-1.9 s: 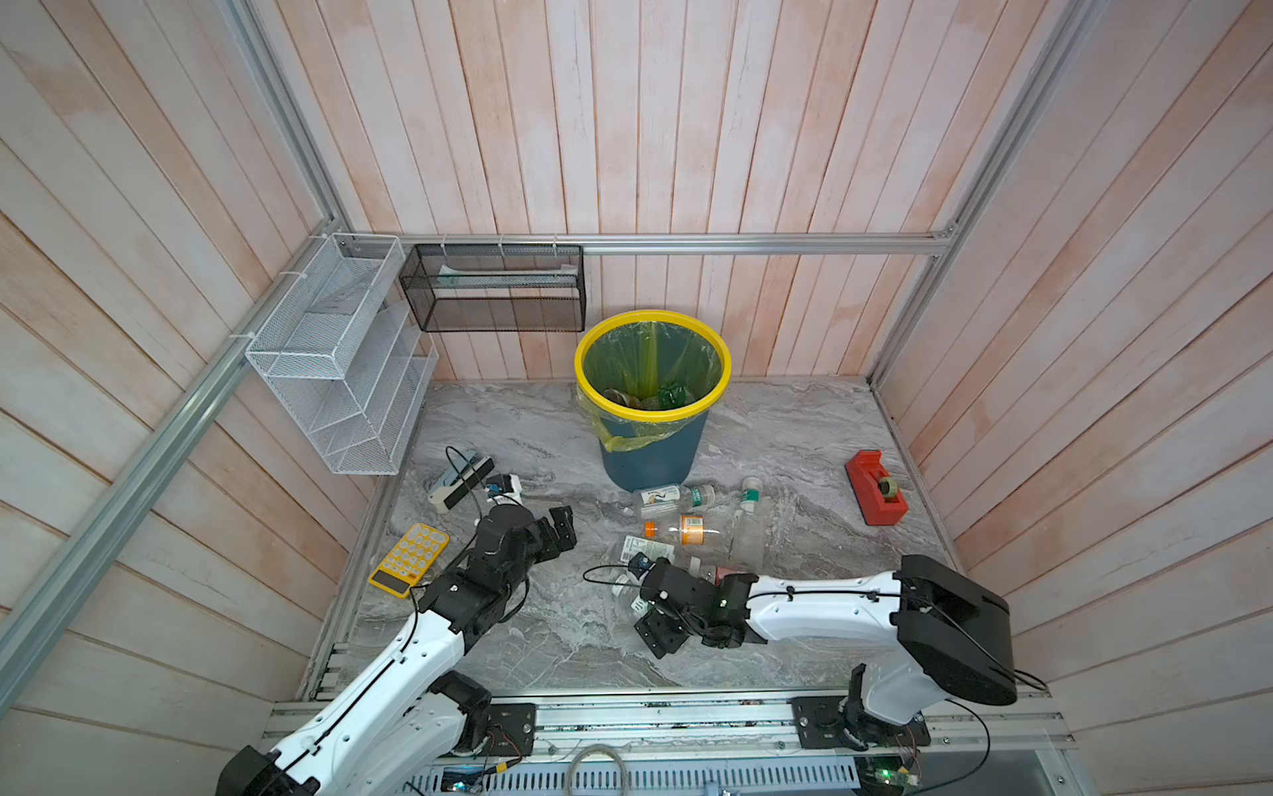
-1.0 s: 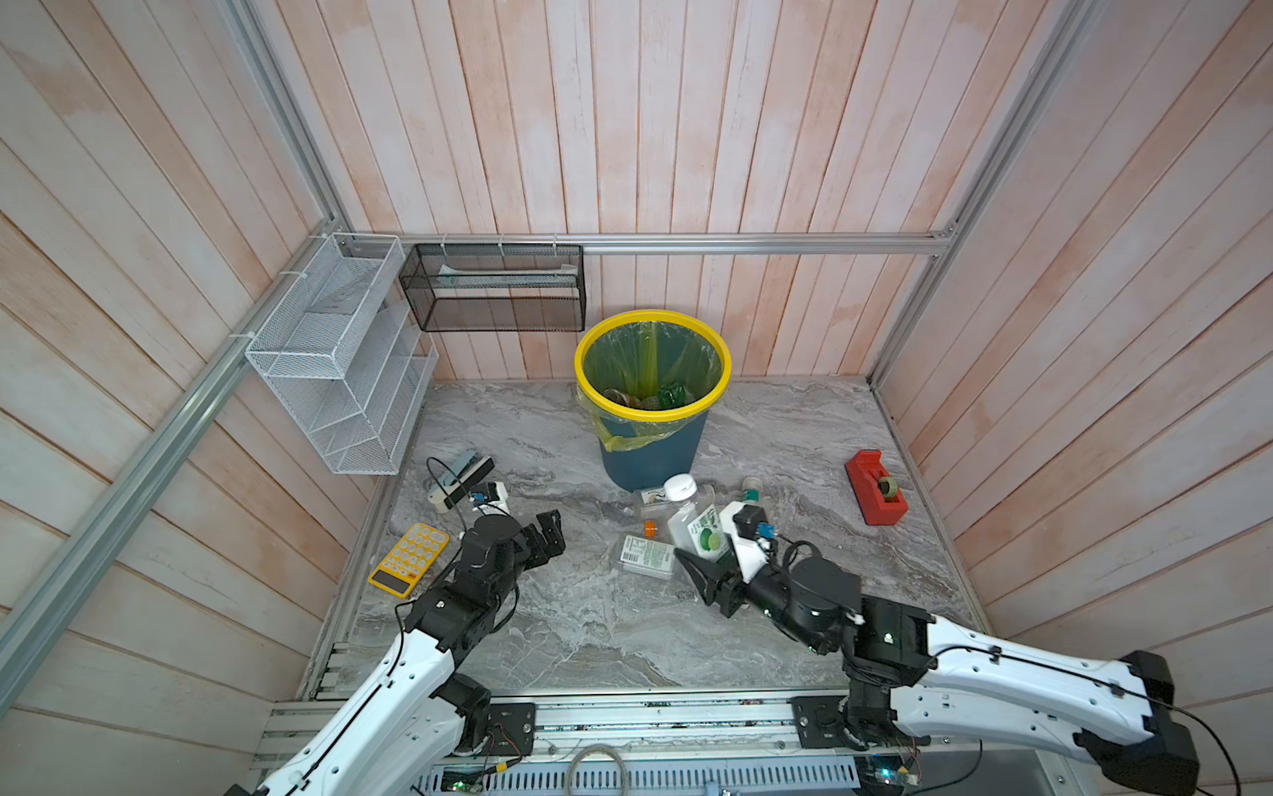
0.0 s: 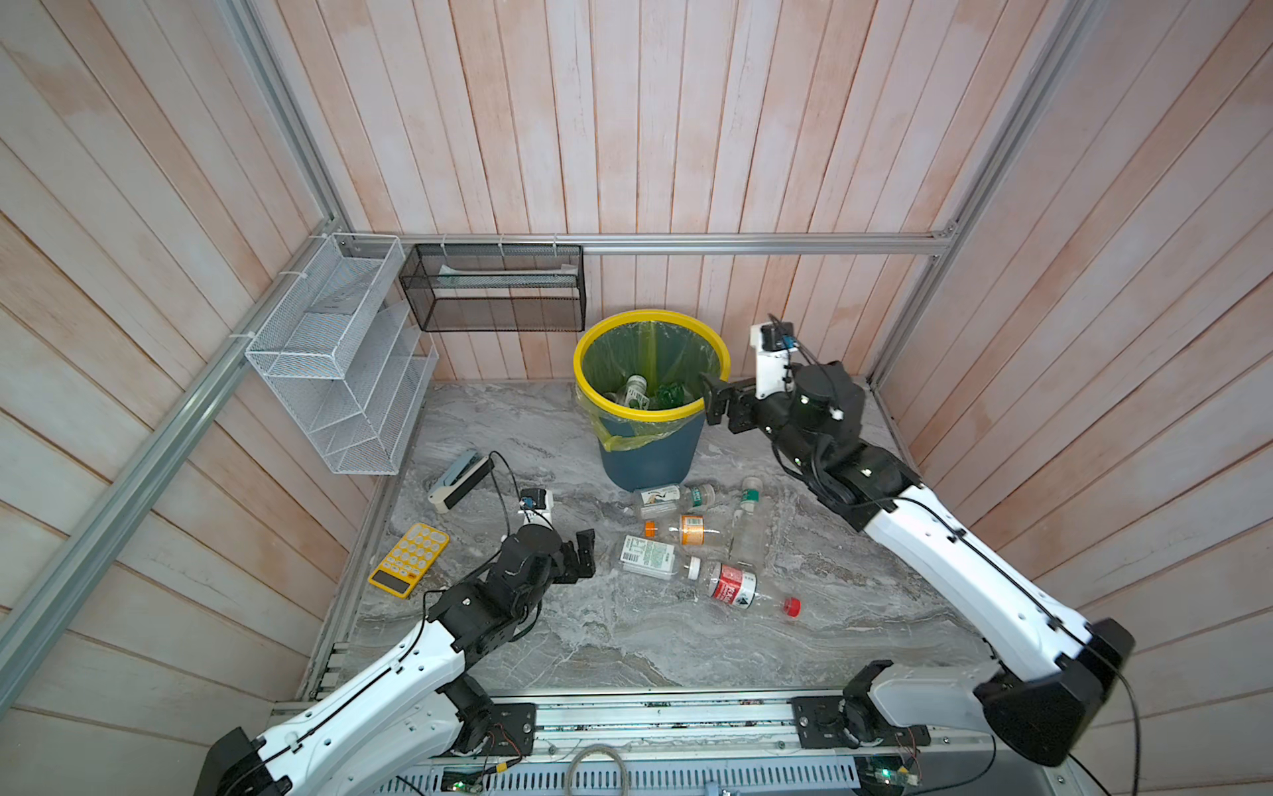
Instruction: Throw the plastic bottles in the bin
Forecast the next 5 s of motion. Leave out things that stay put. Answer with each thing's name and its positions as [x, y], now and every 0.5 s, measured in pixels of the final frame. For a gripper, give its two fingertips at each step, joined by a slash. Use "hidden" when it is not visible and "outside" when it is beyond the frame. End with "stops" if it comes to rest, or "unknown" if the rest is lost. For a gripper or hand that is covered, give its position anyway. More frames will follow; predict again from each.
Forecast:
red-capped bottle with red label: [744, 589] [744, 589] [744, 589] [744, 591] [747, 599] [746, 599] [664, 490] [629, 419] [640, 390] stops
left gripper: [579, 531]/[593, 529] [639, 565]/[658, 559] [715, 601]/[729, 579] [731, 610]/[744, 584] [730, 616]/[744, 590] [722, 618]/[733, 591] [638, 519]/[670, 509] [620, 437]/[655, 433] [658, 382]/[678, 376] [642, 443]/[662, 432] [618, 490]/[636, 480]
right gripper: [700, 374]/[716, 386] [774, 466]/[776, 488] [806, 499]/[801, 521] [811, 509]/[805, 531] [812, 509]/[806, 531] [812, 509]/[806, 531] [809, 505]/[804, 531] [803, 503]/[801, 531] [796, 501]/[798, 529] [764, 512]/[770, 533] [739, 515]/[755, 527]

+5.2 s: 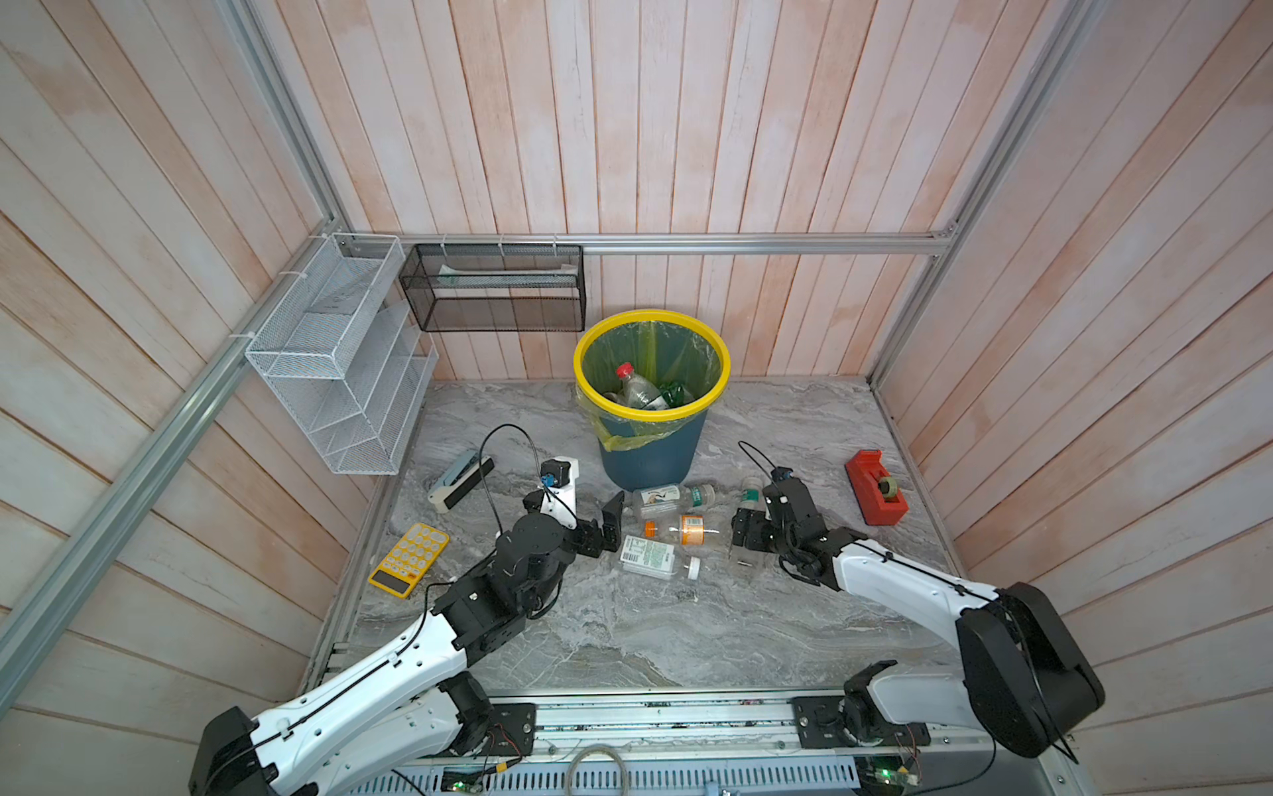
tall clear bottle with teal band: [748, 529] [755, 516] [761, 502] [774, 484] [812, 370] [702, 364] [742, 464] [816, 456] [826, 430] [829, 420] [829, 420]
left gripper: [607, 501]/[623, 492] [597, 504]/[612, 494] [588, 506]/[602, 496] [577, 507]/[591, 497] [581, 519]/[595, 513] [583, 525]/[595, 523] [581, 527]/[593, 525] [581, 529]/[593, 527] [592, 519]/[603, 517] [605, 501]/[615, 499] [613, 497]/[623, 496]
right gripper: [734, 515]/[758, 521] [741, 511]/[765, 516] [749, 507]/[773, 511] [760, 496]/[786, 499] [790, 386]/[825, 396] [684, 360]/[716, 366] [734, 382]/[752, 396] [773, 482]/[782, 491] [796, 432]/[809, 419] [792, 420]/[806, 398] [802, 378]/[808, 356]

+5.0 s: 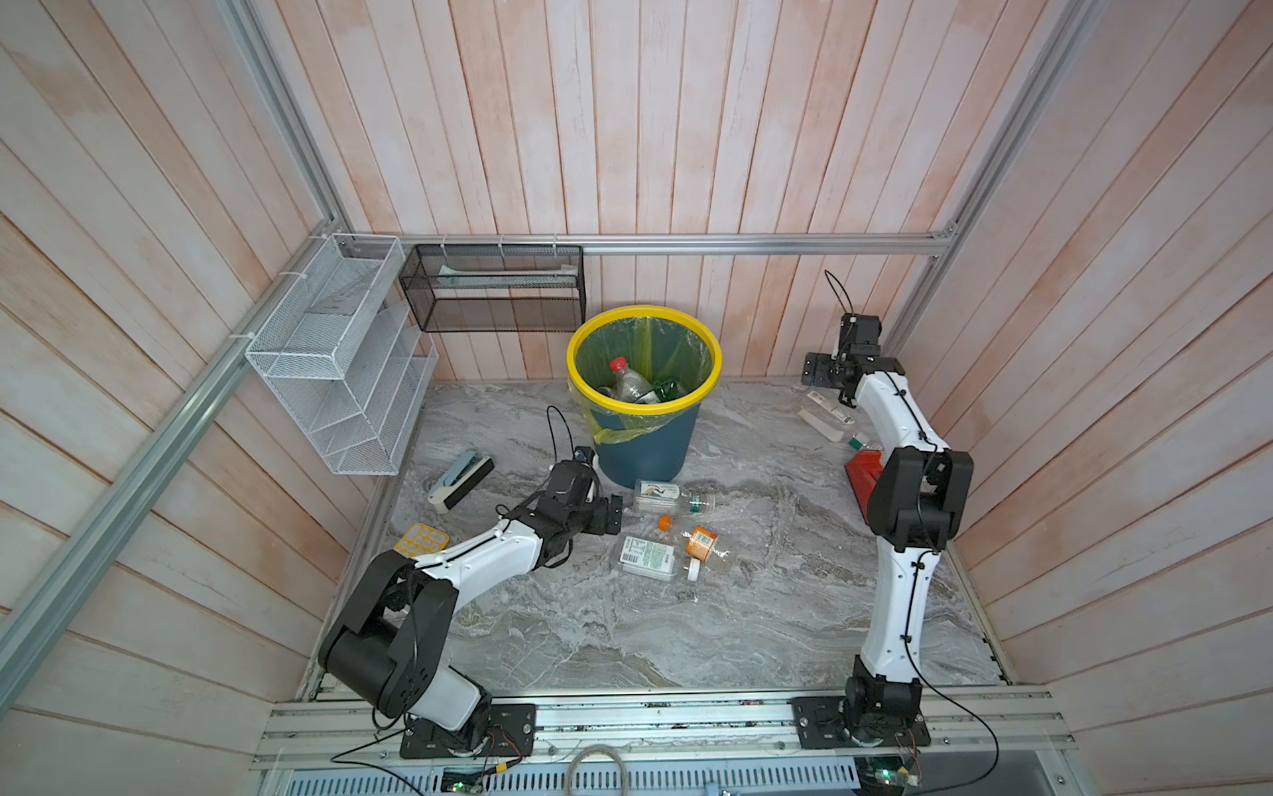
tall clear bottle with teal band: [829, 420] [835, 416] [802, 418] [771, 400] [714, 342] [661, 341] [648, 364] stops
left gripper: [613, 497]/[623, 496] [615, 494]/[625, 492] [615, 494]/[627, 492] [594, 484]/[607, 485] [572, 485]/[586, 484] [557, 487]/[572, 485] [568, 493]/[582, 489] [615, 512]/[625, 510] [625, 517]/[634, 515] [613, 513]/[623, 513] [599, 505]/[609, 505]
right gripper: [802, 378]/[808, 356] [814, 418]/[818, 396] [788, 418]/[800, 398] [759, 396]/[778, 384] [702, 336]/[727, 335] [680, 310]/[701, 317] [748, 343]/[764, 356] [716, 470]/[730, 475] [682, 539]/[702, 525] [690, 551]/[710, 535] [694, 543]/[716, 527]

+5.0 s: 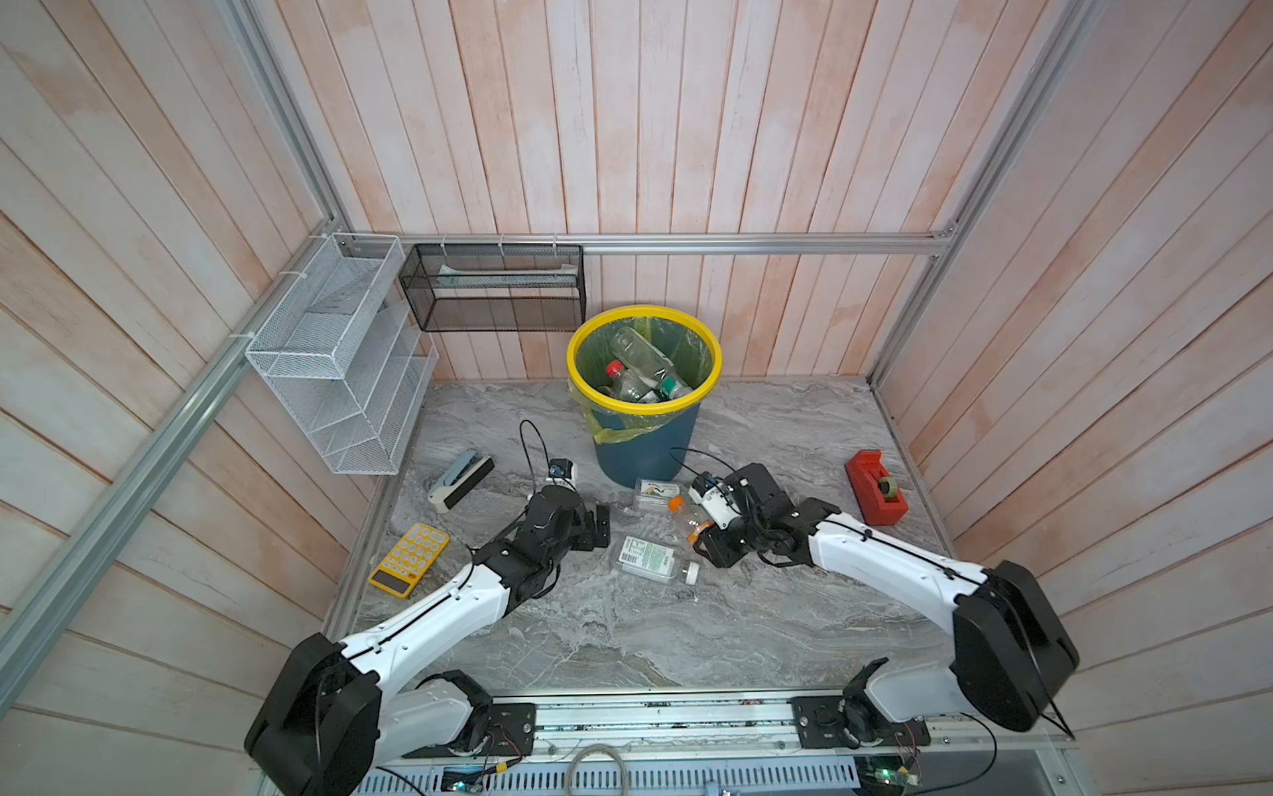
orange-capped bottle with orange label: [704, 533] [728, 441] [687, 317] [613, 357] [603, 364] stops
square clear bottle with white label: [652, 561] [652, 561] [652, 561] [652, 561] [652, 561] [652, 561] [652, 561] [652, 563] [649, 527] [757, 370] [670, 319]
left gripper: [599, 505]/[609, 505] [577, 504]/[591, 500] [579, 505]/[593, 501] [581, 505]/[594, 503] [593, 509]/[605, 509] [578, 504]/[591, 503] [565, 503]/[580, 501] stops
right gripper: [694, 543]/[716, 527] [715, 456]/[746, 455] [669, 331]/[705, 333] [696, 331]/[718, 338] [717, 450]/[732, 454] [672, 537]/[689, 527] [642, 566]/[662, 549] [642, 574]/[660, 555] [648, 548]/[665, 524] [724, 386]/[765, 397] [650, 328]/[680, 335]

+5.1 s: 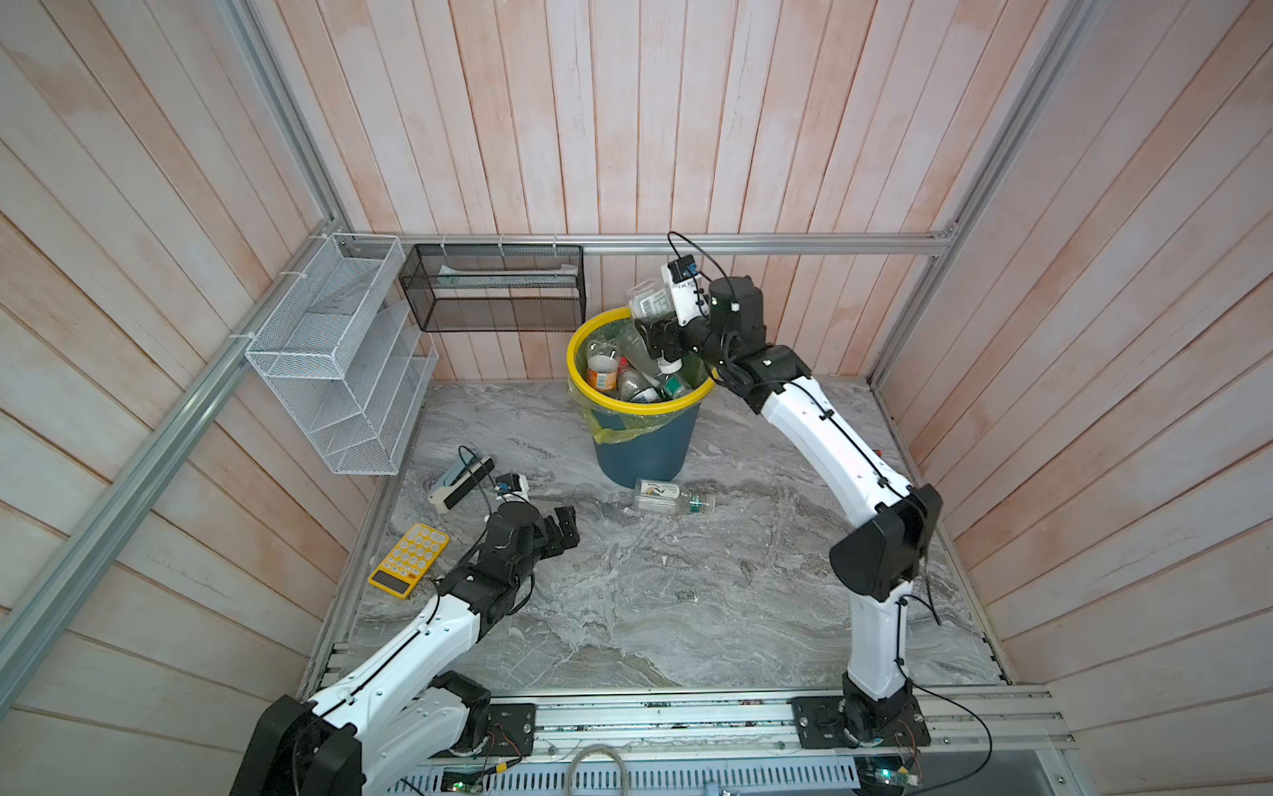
square clear bottle with white label: [654, 314] [656, 366] stops
clear bottle with green cap: [660, 496] [660, 496] [660, 496] [660, 496] [658, 497] [658, 501] [661, 509] [685, 502] [762, 413] [796, 315] [623, 360]
right gripper: [636, 322]/[664, 328] [686, 304]/[706, 316] [700, 440]/[716, 442] [688, 499]/[702, 494] [668, 515]/[684, 501] [655, 513]/[674, 500] [647, 515]/[670, 503] [670, 511]/[695, 504] [736, 427]/[780, 439] [762, 321]/[816, 339] [621, 360]/[640, 361]

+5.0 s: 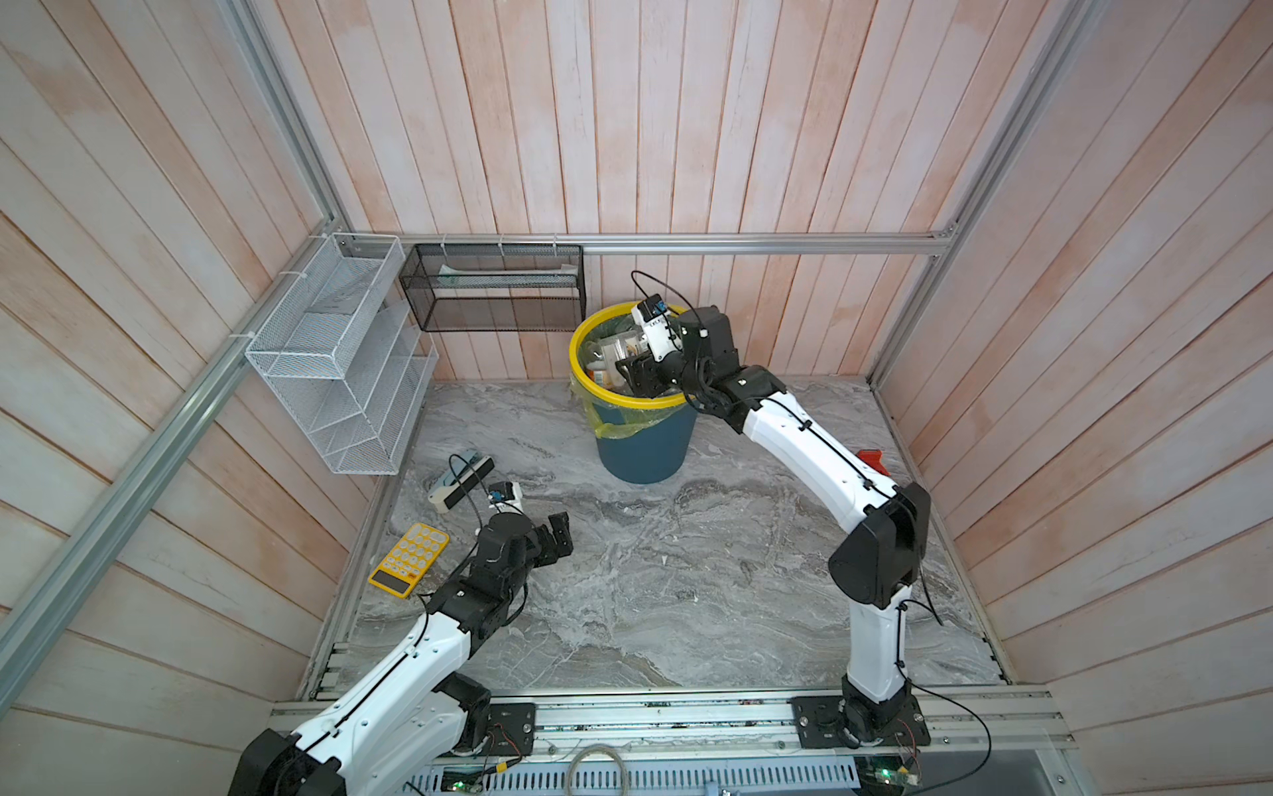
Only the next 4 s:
left gripper: [549, 515]/[567, 511] [550, 517]/[568, 513] [549, 513]/[564, 509] [543, 501]/[554, 498] [528, 486]/[542, 492] [502, 486]/[521, 492] [497, 489]/[510, 487] [498, 493]/[504, 481] [501, 490]/[507, 476]
right gripper: [617, 364]/[636, 364] [699, 352]/[716, 360] [774, 427]/[785, 430] [783, 496]/[794, 499] [790, 483]/[797, 495] [808, 477]/[811, 494] stops

